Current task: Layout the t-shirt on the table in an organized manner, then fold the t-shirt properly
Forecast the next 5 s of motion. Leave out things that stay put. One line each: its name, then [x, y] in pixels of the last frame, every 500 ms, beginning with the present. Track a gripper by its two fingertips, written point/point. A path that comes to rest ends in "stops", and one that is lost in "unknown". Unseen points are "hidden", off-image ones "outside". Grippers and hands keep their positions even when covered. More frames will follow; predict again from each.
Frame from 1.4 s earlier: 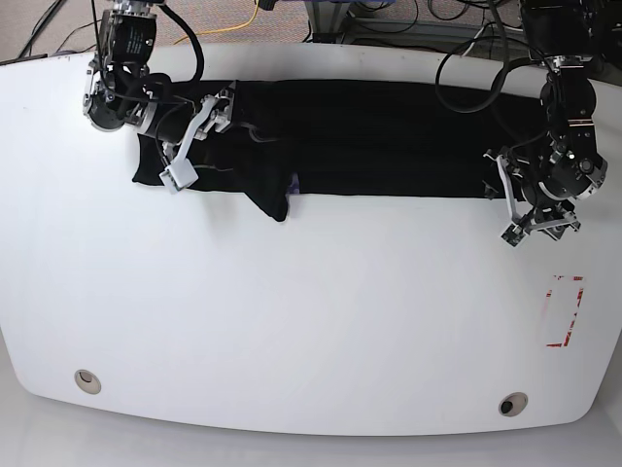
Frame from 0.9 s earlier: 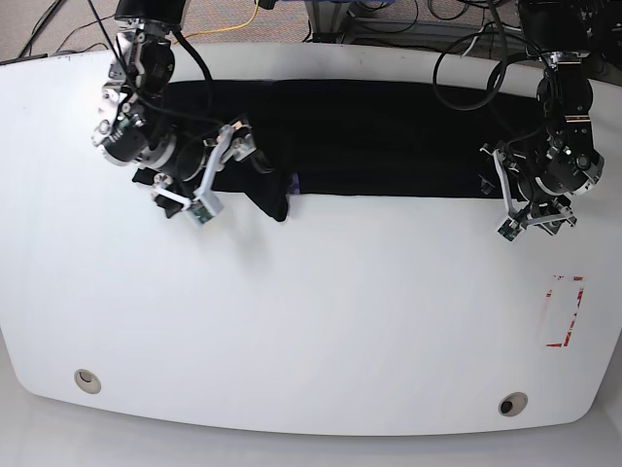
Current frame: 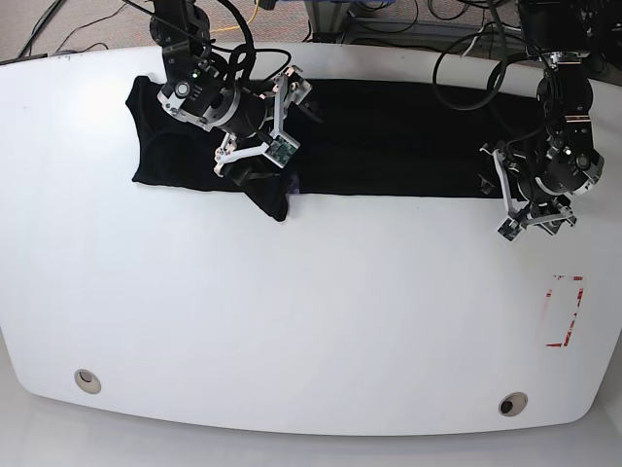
robot's left gripper: [515, 221]/[484, 196] [515, 221]/[484, 196] [515, 221]/[484, 196] [515, 221]/[484, 196] [515, 221]/[484, 196] [516, 221]/[484, 196] [516, 221]/[484, 196] [517, 221]/[485, 196] [515, 219]/[483, 193] [509, 204]/[477, 179] [499, 160]/[481, 147]
robot's right gripper: [319, 127]/[282, 172] [321, 130]/[284, 174] [312, 136]/[278, 177] [287, 157]/[264, 181] [283, 163]/[268, 178] [276, 166]/[276, 166] [293, 145]/[293, 145] [313, 110]/[312, 111] [329, 93]/[299, 126] [258, 141]/[232, 160] [206, 156]/[197, 160]

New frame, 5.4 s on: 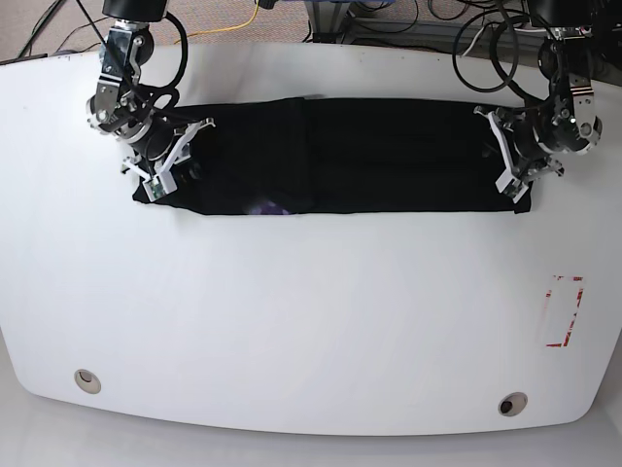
black t-shirt: [335, 157] [331, 168] [329, 172] [329, 172] [330, 173] [331, 173] [331, 173] [330, 173] [320, 180] [293, 180] [276, 180]
robot's left gripper: [493, 170]/[477, 159] [494, 183]/[478, 170] [529, 226]/[511, 213] [525, 208]/[508, 197] [583, 200]/[548, 192] [546, 185]/[517, 181] [512, 189]/[483, 184] [487, 188]/[481, 187] [479, 211]/[475, 209] [397, 195]/[393, 191] [344, 207]/[340, 204]
robot's right gripper: [198, 181]/[191, 184] [186, 195]/[180, 197] [186, 193]/[180, 195] [188, 193]/[182, 195] [192, 193]/[186, 196] stops

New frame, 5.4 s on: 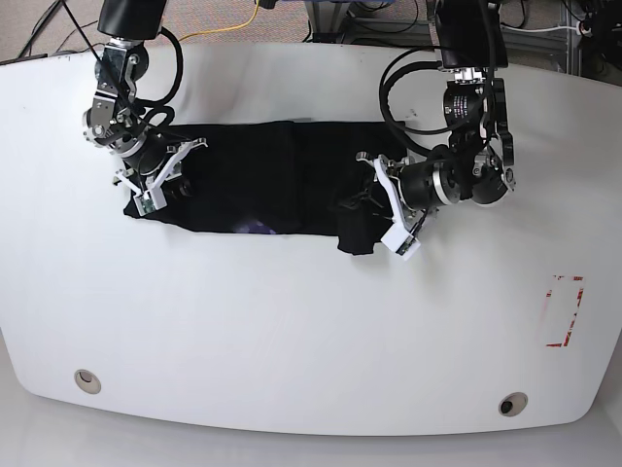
black t-shirt: [275, 180] [277, 176] [280, 174] [283, 174] stops
robot's left gripper: [348, 212]/[341, 208] [309, 216]/[290, 200] [339, 232]/[319, 214] [419, 238]/[397, 223] [414, 234]/[391, 221] [421, 228]/[398, 220] [394, 210]/[373, 199] [339, 196]/[319, 178] [346, 199]/[326, 180] [399, 221]/[376, 207] [400, 220]/[377, 206]
robot's right gripper: [194, 191]/[187, 193] [202, 189]/[196, 192] [205, 185]/[199, 188] [205, 184]/[199, 187] [212, 184]/[206, 187] stops

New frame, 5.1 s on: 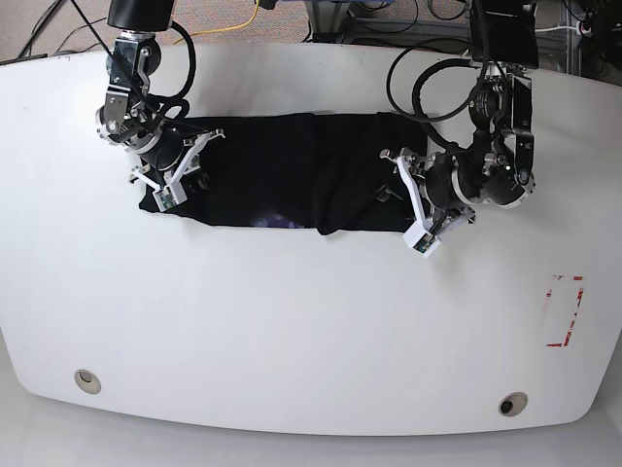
robot's left gripper: [398, 217]/[376, 202] [398, 199]/[377, 185] [372, 182]/[368, 179] [319, 171]/[316, 168] [327, 196]/[315, 185] [383, 214]/[360, 196] [389, 207]/[366, 190] [380, 196]/[376, 194] [376, 193]/[375, 192] [328, 167]/[327, 166] [272, 168]/[272, 167]

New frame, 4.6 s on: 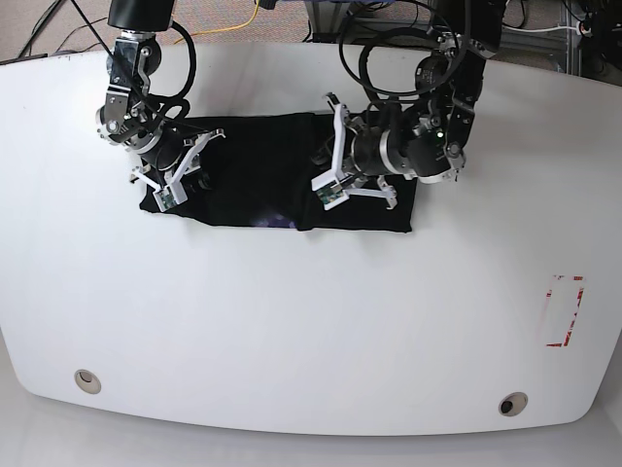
robot's left gripper: [314, 166]/[314, 164] [269, 166]/[268, 165] [281, 177]/[269, 156] [341, 205]/[326, 188] [381, 219]/[365, 204] [396, 192]/[381, 180] [377, 188]/[363, 176] [391, 190]/[377, 178] [398, 191]/[384, 179] stops
robot's right gripper: [212, 185]/[206, 187] [212, 185]/[206, 187] [212, 185]/[205, 187] [212, 184]/[206, 187] [212, 185]/[206, 187] [212, 185]/[206, 187] [224, 193]/[192, 209] [146, 208]/[98, 213] [147, 178]/[113, 172] [190, 175]/[162, 171] [209, 179]/[187, 177]

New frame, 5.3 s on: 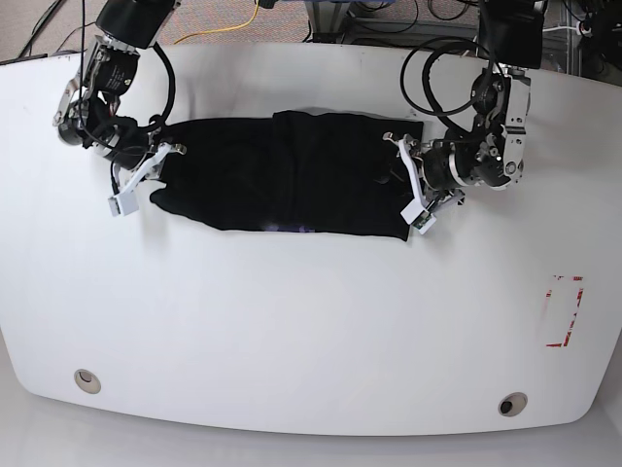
black t-shirt: [289, 174] [250, 181] [267, 179] [275, 177] [266, 179] [272, 181] [278, 183] [277, 183] [273, 183] [268, 183] [265, 183]
robot's left gripper: [390, 190]/[375, 178] [322, 181]/[307, 168] [309, 181]/[294, 168] [309, 183]/[294, 169] [310, 183]/[295, 170] [327, 195]/[311, 183] [363, 224]/[346, 215] [381, 214]/[364, 205] [343, 204]/[327, 193] [335, 200]/[320, 190] [335, 199]/[320, 189]
robot's right gripper: [192, 183]/[190, 183] [194, 208]/[190, 210] [249, 196]/[246, 199] [279, 185]/[273, 189] [301, 173]/[266, 200] [288, 173]/[252, 204] [264, 175]/[227, 206] [260, 180]/[222, 213] [277, 175]/[238, 207] [285, 176]/[247, 207] [275, 181]/[236, 207]

